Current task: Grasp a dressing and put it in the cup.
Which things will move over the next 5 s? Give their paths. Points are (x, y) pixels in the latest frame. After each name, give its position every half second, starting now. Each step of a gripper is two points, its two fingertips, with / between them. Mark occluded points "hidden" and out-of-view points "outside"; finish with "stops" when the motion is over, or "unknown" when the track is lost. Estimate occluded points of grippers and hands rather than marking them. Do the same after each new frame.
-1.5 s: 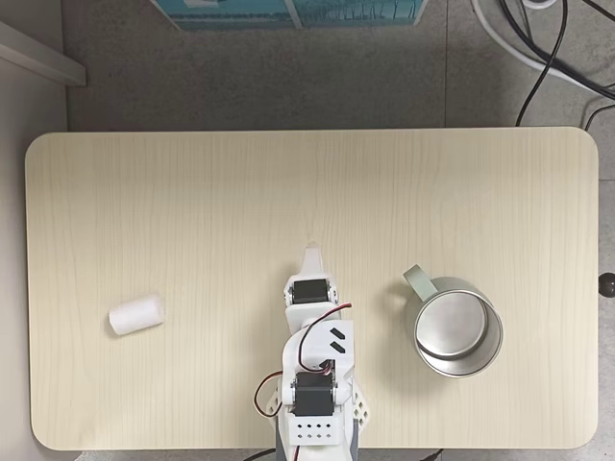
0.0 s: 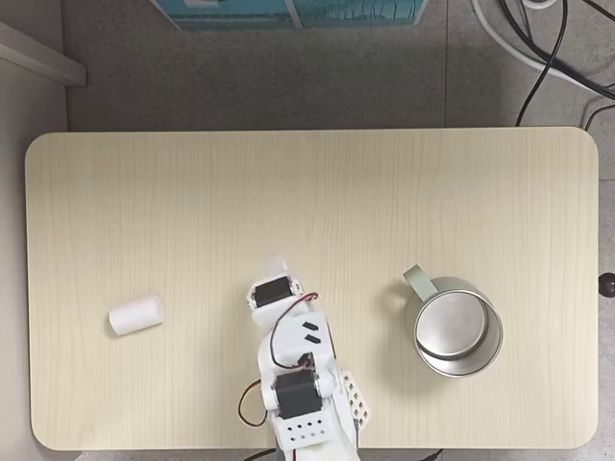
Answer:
white gauze dressing roll: (135, 315) (135, 315) (135, 315) (136, 315) (136, 317) (143, 321) (127, 323) hidden hidden (434, 311) (438, 319)
white robot gripper: (280, 255)/(278, 259) (220, 292)/(215, 289) (174, 317)/(157, 304) (157, 324)/(122, 302) (154, 331)/(116, 309) (151, 334)/(127, 316) (135, 334)/(114, 317) (190, 296)/(174, 276) (316, 292)/(315, 268) (412, 319)/(426, 298) (440, 334)/(467, 311)

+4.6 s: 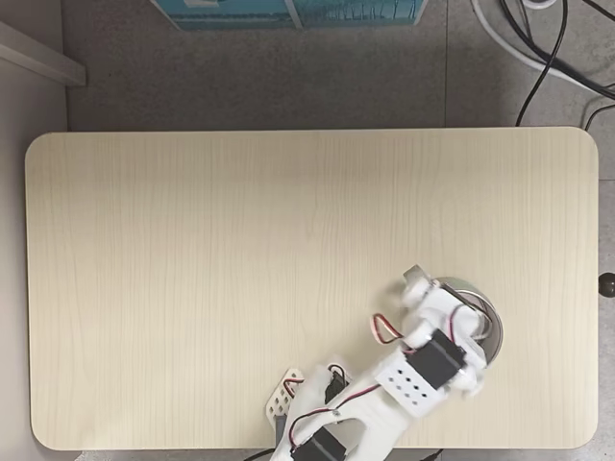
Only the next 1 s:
white gauze dressing roll: (434, 311) (439, 321) (444, 331)
white robot gripper: (430, 326)/(446, 305) (443, 337)/(472, 312) (457, 347)/(498, 319)

